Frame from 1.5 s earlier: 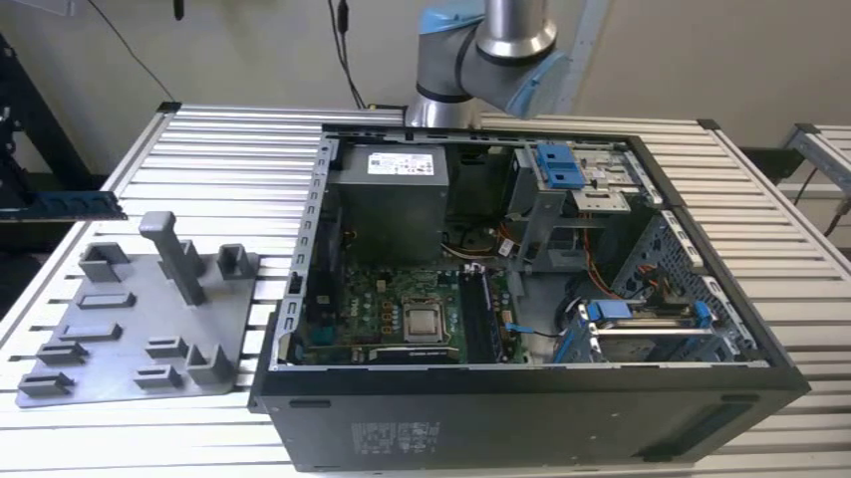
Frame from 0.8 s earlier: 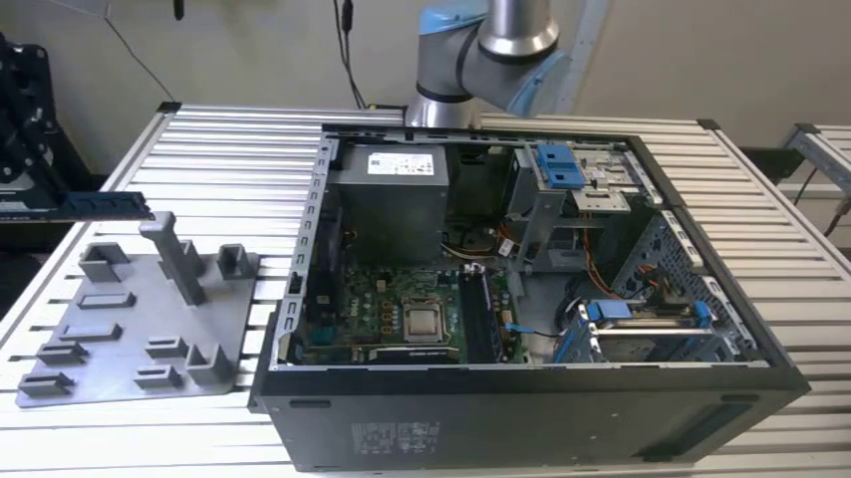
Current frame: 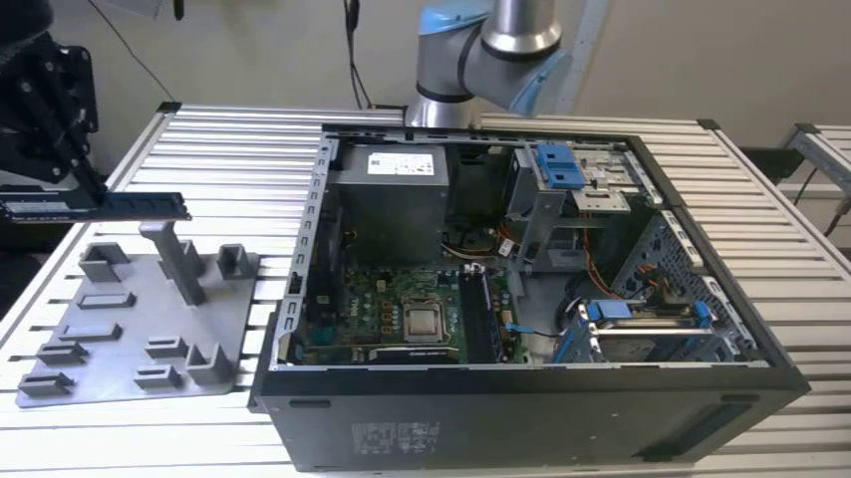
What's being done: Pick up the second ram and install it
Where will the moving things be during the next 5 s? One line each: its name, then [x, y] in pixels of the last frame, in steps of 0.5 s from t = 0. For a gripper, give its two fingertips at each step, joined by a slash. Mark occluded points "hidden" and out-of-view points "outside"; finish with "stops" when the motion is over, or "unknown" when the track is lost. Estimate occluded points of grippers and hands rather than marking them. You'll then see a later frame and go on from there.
RAM stick: [89, 207] [107, 207] [124, 207] [141, 207] [156, 207] [169, 207] [183, 207] [198, 207] [208, 207] [216, 207] [220, 207]
gripper: [89, 204]/[87, 208] [112, 204]/[110, 208] [129, 204]/[127, 208] [141, 204]/[140, 207] [155, 204]/[154, 207] [169, 203]/[167, 207] [181, 203]/[180, 206] [196, 203]/[195, 206] [210, 202]/[209, 206] [216, 202]/[215, 206] [219, 202]/[218, 206]

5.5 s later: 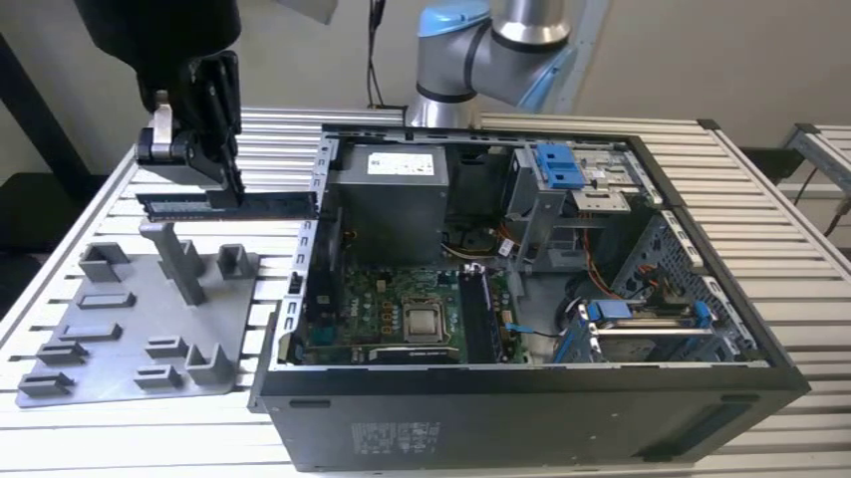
RAM stick: [229, 207] [243, 207] [257, 207] [283, 207] [305, 207] [324, 207] [339, 207] [354, 206] [369, 206] [384, 206] [400, 206]
gripper: [228, 202]/[227, 206] [241, 202]/[240, 205] [263, 202]/[262, 205] [284, 202]/[284, 205] [305, 201]/[305, 205] [324, 201]/[323, 204] [341, 201]/[341, 204] [356, 201]/[356, 204] [371, 200]/[370, 204] [385, 200]/[385, 204] [399, 200]/[399, 203]

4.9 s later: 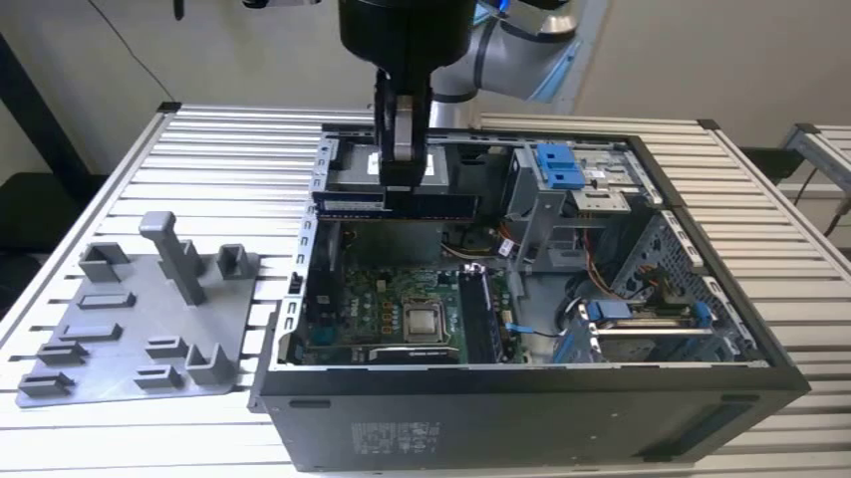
RAM stick: [396, 206] [414, 206] [432, 206] [452, 206] [471, 206] [491, 206] [508, 206] [514, 206] [520, 206] [527, 206] [529, 203]
gripper: [397, 200]/[397, 203] [411, 200]/[412, 203] [429, 199]/[429, 203] [450, 199]/[450, 202] [472, 198]/[472, 202] [492, 198]/[492, 201] [508, 198]/[509, 201] [521, 198]/[522, 201] [529, 198]/[530, 201] stops

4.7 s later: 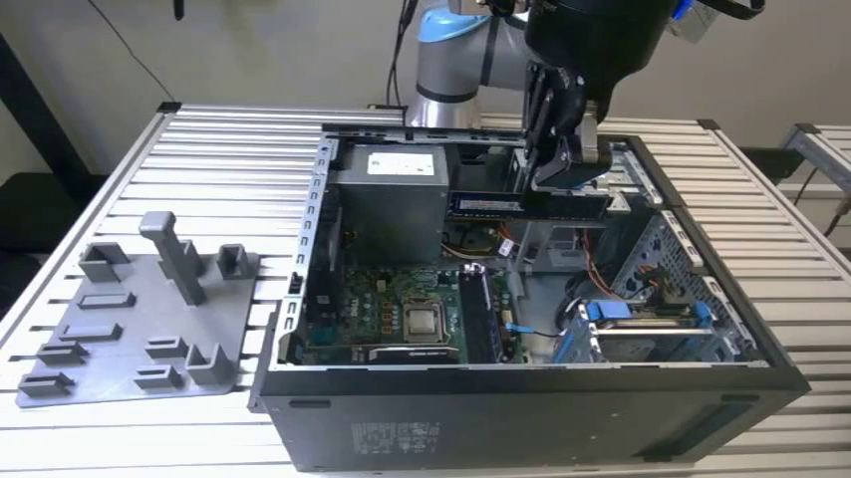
RAM stick: [529, 206] [528, 201] [527, 197] [525, 190] [522, 181] [519, 171] [514, 159] [512, 153] stops
gripper: [530, 198]/[531, 201] [530, 198]/[531, 201] [528, 193]/[529, 196] [524, 183]/[525, 186] [521, 172]/[521, 175] [517, 161]/[517, 164] [513, 151]/[514, 154] [510, 144]/[511, 146] stops

